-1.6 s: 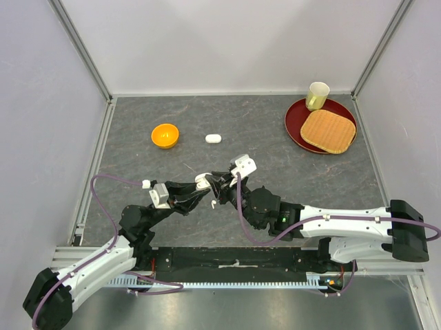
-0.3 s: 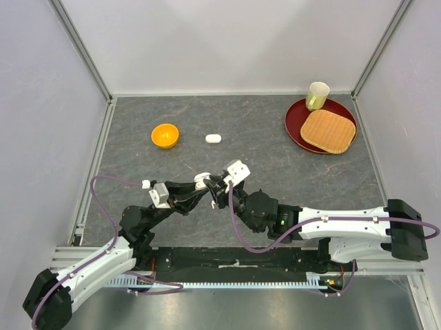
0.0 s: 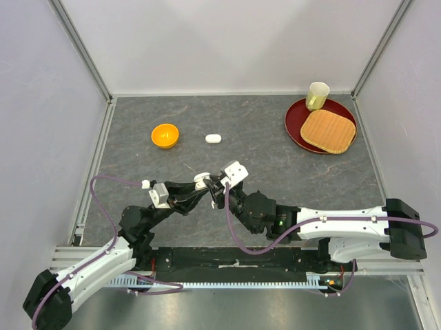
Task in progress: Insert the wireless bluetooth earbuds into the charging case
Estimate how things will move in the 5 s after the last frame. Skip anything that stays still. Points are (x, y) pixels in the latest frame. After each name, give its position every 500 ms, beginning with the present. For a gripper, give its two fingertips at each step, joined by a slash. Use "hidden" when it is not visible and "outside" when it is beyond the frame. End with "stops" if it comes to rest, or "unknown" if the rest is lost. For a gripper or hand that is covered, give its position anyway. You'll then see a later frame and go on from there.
white earbud charging case: (202, 180) (202, 180) (202, 181) (202, 180) (199, 177) (195, 171) (191, 165) (185, 165) (179, 164) (174, 165) (170, 165)
robot's left gripper: (205, 182)/(208, 187) (206, 183)/(208, 187) (205, 182)/(208, 187) (205, 182)/(207, 187) (202, 179)/(205, 184) (199, 172)/(202, 176) (188, 168)/(192, 172) (180, 166)/(185, 170) (181, 165)/(186, 169) (177, 165)/(181, 169) (173, 166)/(178, 169)
robot's right gripper: (205, 178)/(208, 175) (206, 176)/(209, 174) (206, 177)/(209, 175) (204, 181)/(209, 177) (207, 171)/(230, 159) (241, 149)/(261, 153) (232, 178)/(249, 182) (222, 189)/(236, 193) (215, 190)/(227, 194) (211, 195)/(220, 197) (209, 195)/(219, 197)

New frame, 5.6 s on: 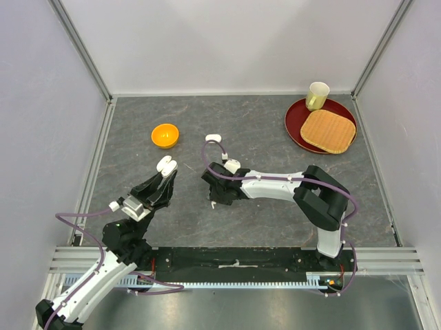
white stemmed earbud: (214, 204) (213, 204) (212, 204) (213, 204) (226, 207) (233, 209) stops
robot's right gripper: (210, 198)/(220, 200) (211, 199)/(219, 201) (211, 199)/(217, 200) (212, 200)/(215, 200) (227, 202)/(230, 202) (232, 203)/(239, 204) stops

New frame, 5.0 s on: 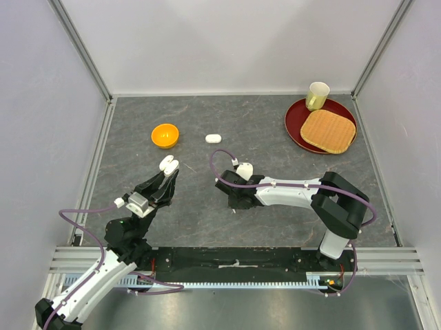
robot's right gripper: (233, 204)/(239, 204) (231, 204)/(239, 205) (230, 206)/(239, 206) (231, 206)/(239, 206) (232, 205)/(239, 206) (232, 205)/(239, 206) (232, 204)/(239, 204) (233, 204)/(238, 205) (233, 205)/(238, 205) (234, 206)/(237, 206) (233, 184)/(235, 185)

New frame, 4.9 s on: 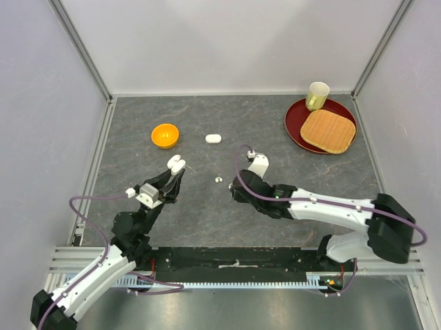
white earbud charging case: (176, 164) (185, 163) (194, 165) stops
white stemmed earbud: hidden (228, 166) (218, 159) (203, 161) hidden hidden hidden hidden hidden hidden hidden
robot's left gripper: (178, 165)/(183, 168) (187, 164)/(192, 167) (196, 166)/(200, 170) stops
robot's right gripper: (233, 188)/(236, 188) (230, 159)/(233, 159) (220, 154)/(222, 154) (206, 157)/(208, 156) (194, 163)/(196, 162) (193, 164)/(195, 163) (195, 162)/(197, 161) (193, 162)/(195, 162) (193, 166)/(195, 165) (193, 168)/(196, 167) (184, 168)/(197, 164)

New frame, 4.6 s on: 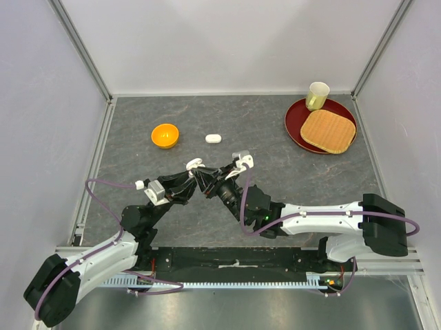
white earbud charging case: (195, 167) (194, 167) (196, 169) (210, 175) (215, 179) (217, 177) (205, 157) (199, 165) (198, 180) (198, 185) (197, 186)
robot's left gripper: (198, 168)/(202, 172) (197, 168)/(201, 172) (198, 168)/(202, 172) (212, 176)/(215, 181) (217, 178)/(219, 184) (220, 175)/(222, 180) (210, 153)/(214, 156) (200, 167)/(203, 166) (197, 185)/(201, 184) (198, 186)/(201, 185) (189, 185)/(200, 181)
robot's right gripper: (193, 168)/(196, 167) (180, 162)/(195, 156) (196, 139)/(217, 136) (208, 152)/(228, 147) (210, 162)/(229, 156) (215, 168)/(234, 162) (237, 156)/(257, 154) (244, 158)/(264, 157) (241, 163)/(260, 162) (239, 165)/(258, 164) (238, 167)/(257, 166)

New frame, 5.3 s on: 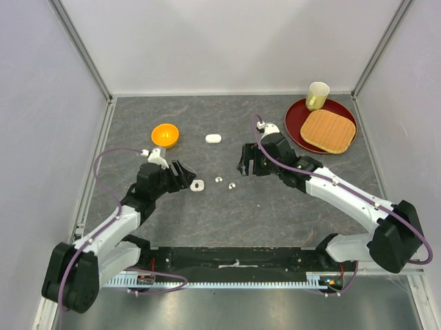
robot's left gripper: (182, 178)/(195, 175) (165, 157)/(182, 157) (170, 142)/(190, 145) (170, 149)/(188, 152) (170, 151)/(188, 155) stops
robot's right gripper: (239, 167)/(258, 165) (233, 161)/(252, 153) (230, 147)/(245, 128) (234, 151)/(246, 134) (227, 147)/(232, 128) (218, 136)/(221, 120) (215, 149)/(217, 132) (217, 150)/(218, 135) (217, 149)/(217, 136) (217, 149)/(217, 137) (215, 146)/(216, 134)

